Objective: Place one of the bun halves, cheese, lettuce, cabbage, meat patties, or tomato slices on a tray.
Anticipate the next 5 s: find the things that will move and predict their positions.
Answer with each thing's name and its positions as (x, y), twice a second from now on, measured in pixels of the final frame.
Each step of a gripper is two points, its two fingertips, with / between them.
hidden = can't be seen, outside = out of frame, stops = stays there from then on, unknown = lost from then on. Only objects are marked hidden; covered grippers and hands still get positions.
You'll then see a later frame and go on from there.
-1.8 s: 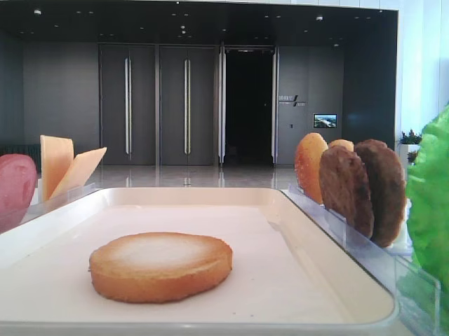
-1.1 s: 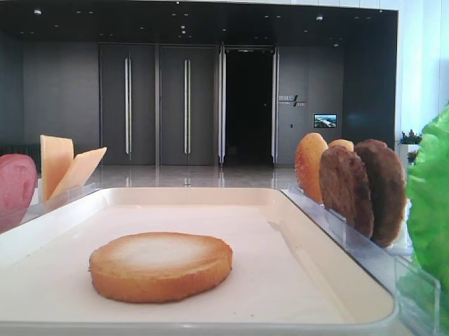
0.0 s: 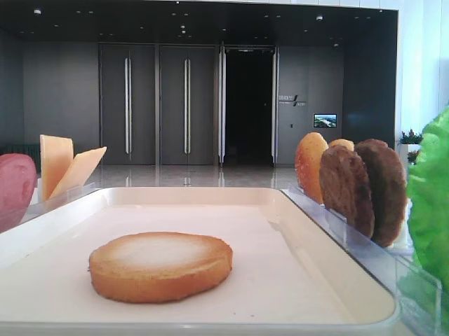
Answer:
green lettuce leaf: (432, 202) (432, 202) (432, 202) (432, 202) (432, 202) (432, 202) (432, 202) (432, 202) (432, 201) (432, 198) (432, 190)

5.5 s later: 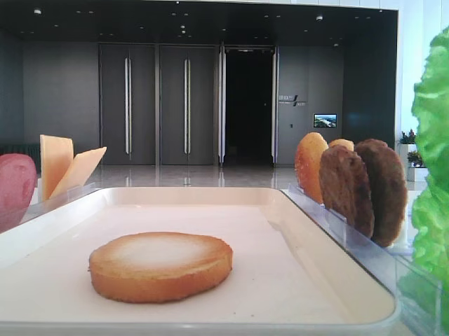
green lettuce leaf: (435, 113) (436, 72) (288, 29) (39, 68) (31, 73) (101, 155) (111, 168) (117, 178) (122, 187) (127, 194) (131, 200)
robot's right gripper: outside outside outside outside (44, 10)/(54, 24) (129, 72)/(135, 81) (144, 114)/(150, 122) (141, 111)/(146, 119) (136, 104)/(141, 112) (143, 114)/(148, 121) (156, 132)/(161, 138)

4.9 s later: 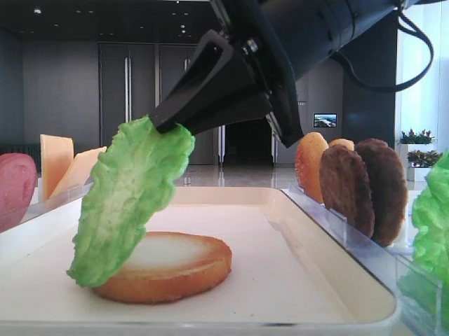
green lettuce leaf: (130, 200) (134, 203) (141, 215) (147, 232) (153, 249) stops
robot's right gripper: (154, 130)/(159, 136) (161, 138)/(166, 143) (173, 153)/(179, 159) (174, 156)/(189, 169) (190, 160)/(219, 178) (238, 107)/(267, 123) outside outside stops

